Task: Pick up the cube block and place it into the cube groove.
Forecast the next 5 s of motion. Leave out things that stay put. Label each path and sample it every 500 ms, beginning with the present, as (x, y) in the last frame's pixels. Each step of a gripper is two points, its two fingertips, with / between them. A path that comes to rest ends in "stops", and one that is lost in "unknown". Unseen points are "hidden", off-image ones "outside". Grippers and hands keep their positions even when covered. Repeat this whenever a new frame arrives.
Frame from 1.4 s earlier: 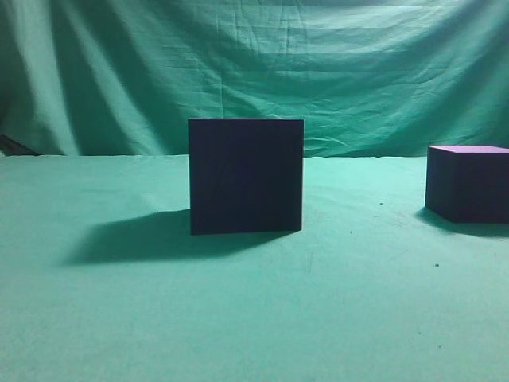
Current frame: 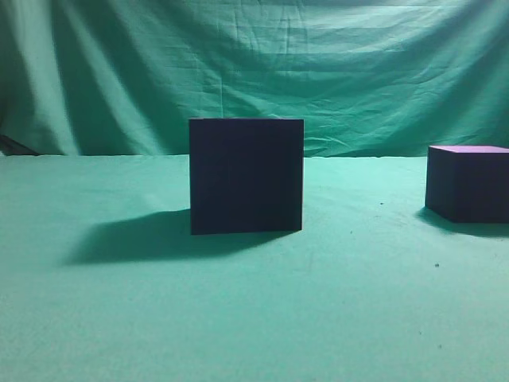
small purple cube block: (475, 183) (475, 183) (475, 183) (475, 183) (474, 183) (466, 171) (387, 49) (251, 41) (252, 75) (254, 81) (254, 91)
black robot gripper: outside outside outside outside (430, 154)/(507, 153) (436, 168)/(506, 165) (351, 45)/(428, 49) (208, 30)/(295, 41) (210, 67)/(292, 76) (213, 73)/(294, 81) (211, 86)/(295, 92)

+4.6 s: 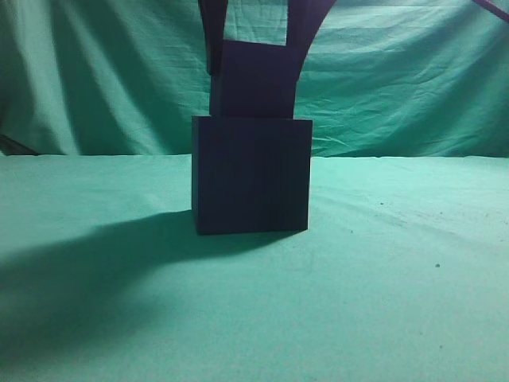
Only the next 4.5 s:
small purple cube block: (254, 82) (253, 94) (249, 116) hidden hidden hidden hidden hidden hidden hidden
black robot gripper: (213, 75)/(295, 82) (210, 90)/(294, 96) (204, 112)/(288, 114) outside outside outside outside outside outside outside

